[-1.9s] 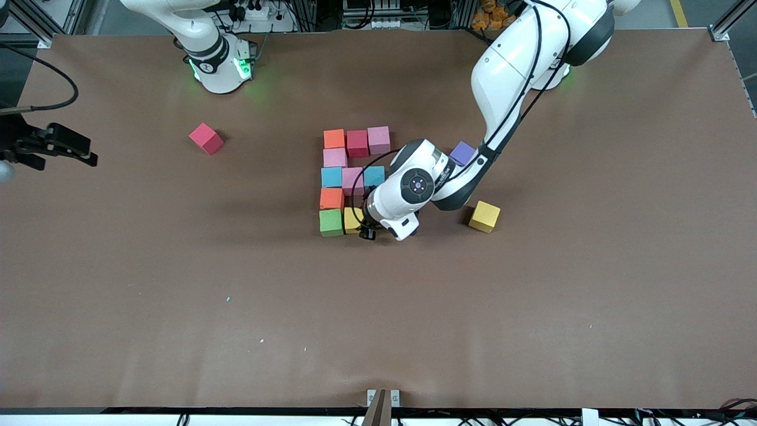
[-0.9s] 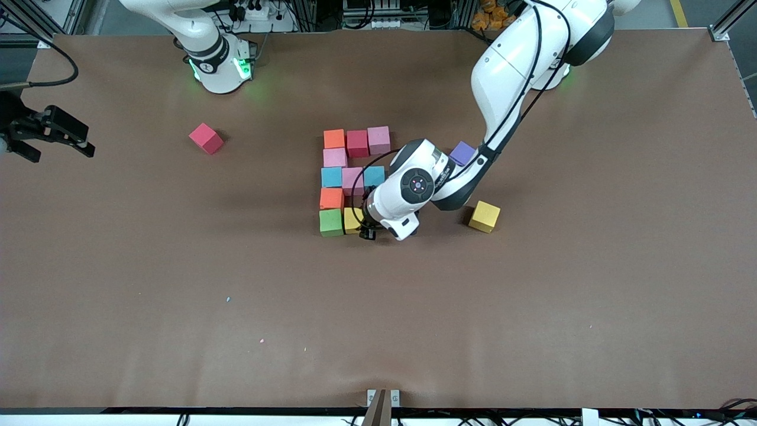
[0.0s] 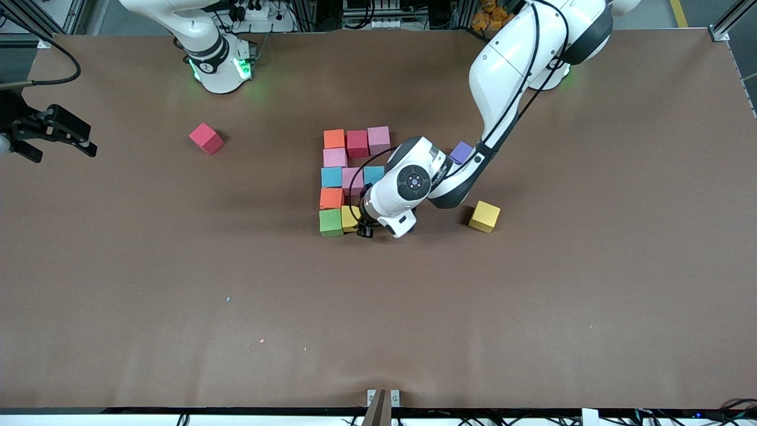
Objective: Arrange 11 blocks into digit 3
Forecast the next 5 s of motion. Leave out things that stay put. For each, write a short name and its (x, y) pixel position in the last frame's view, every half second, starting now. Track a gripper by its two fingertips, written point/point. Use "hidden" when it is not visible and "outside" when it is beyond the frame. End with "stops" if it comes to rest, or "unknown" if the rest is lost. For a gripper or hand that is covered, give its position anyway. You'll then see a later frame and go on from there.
robot's left gripper: (358, 227)/(359, 210) (359, 229)/(360, 212) (359, 229)/(359, 212) (359, 231)/(360, 214) (359, 231)/(360, 214) (359, 231)/(360, 214) (359, 236)/(360, 207) (358, 238)/(358, 208) (362, 229)/(364, 197) (408, 217)/(415, 186) (455, 205)/(471, 179)

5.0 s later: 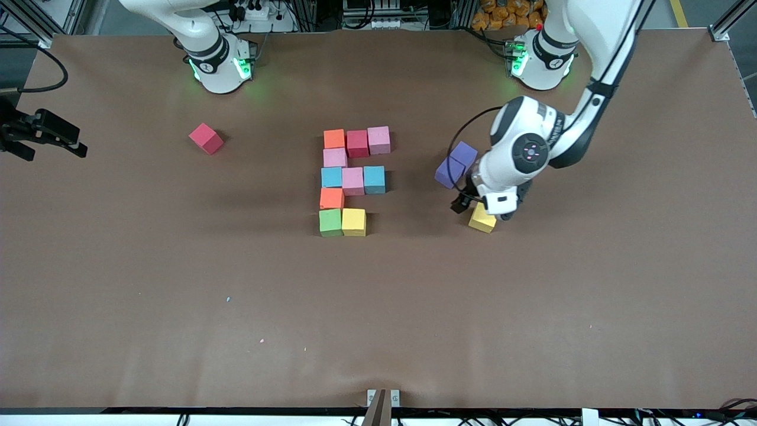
yellow block: (484, 217) (484, 217) (484, 217) (484, 217) (484, 216) (484, 216) (485, 216) (482, 216) (467, 222) (452, 227) (427, 233)
robot's left gripper: (456, 205)/(472, 179) (485, 211)/(505, 188) (495, 223)/(511, 199) (490, 227)/(502, 201) (481, 225)/(493, 199) (481, 226)/(493, 200) (482, 222)/(490, 205) (483, 221)/(489, 208) (474, 228)/(478, 214) (452, 233)/(454, 218) (428, 241)/(429, 225)
robot's right gripper: (36, 156)/(84, 153) (37, 155)/(85, 152) (37, 155)/(86, 152) (38, 156)/(87, 152) (39, 156)/(87, 152) (42, 158)/(90, 154) (45, 155)/(93, 151) (42, 151)/(89, 147) (43, 151)/(92, 146) (52, 153)/(100, 147) (51, 160)/(100, 154)

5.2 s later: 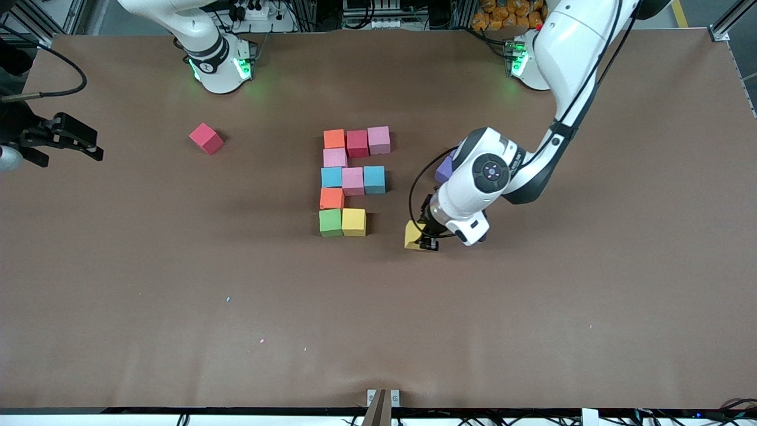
yellow block: (416, 235) (400, 237) (385, 228) (379, 224) stops
robot's left gripper: (419, 243)/(419, 226) (404, 244)/(402, 228) (387, 235)/(387, 220) (381, 232)/(380, 217) (376, 227)/(376, 211) (378, 228)/(377, 213) (377, 227)/(377, 212) (378, 231)/(377, 206) (380, 237)/(378, 207) (407, 239)/(410, 207) (444, 236)/(460, 207)
robot's right gripper: (50, 162)/(100, 156) (50, 160)/(100, 154) (44, 157)/(93, 153) (40, 157)/(90, 153) (45, 158)/(95, 153) (50, 157)/(101, 151) (47, 157)/(97, 151) (37, 153)/(87, 146) (35, 151)/(86, 145) (37, 149)/(88, 143) (35, 135)/(85, 128)

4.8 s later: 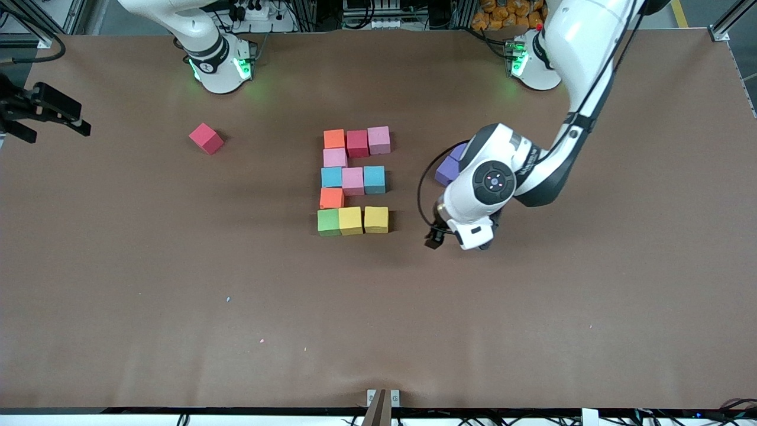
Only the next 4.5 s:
robot's left gripper: (431, 238)/(442, 207) (456, 231)/(480, 206) (499, 225)/(534, 210) (529, 220)/(570, 209) (549, 211)/(593, 200) (565, 169)/(615, 157) (562, 171)/(611, 159) (593, 176)/(641, 162) (652, 175)/(704, 163) (659, 169)/(711, 159)

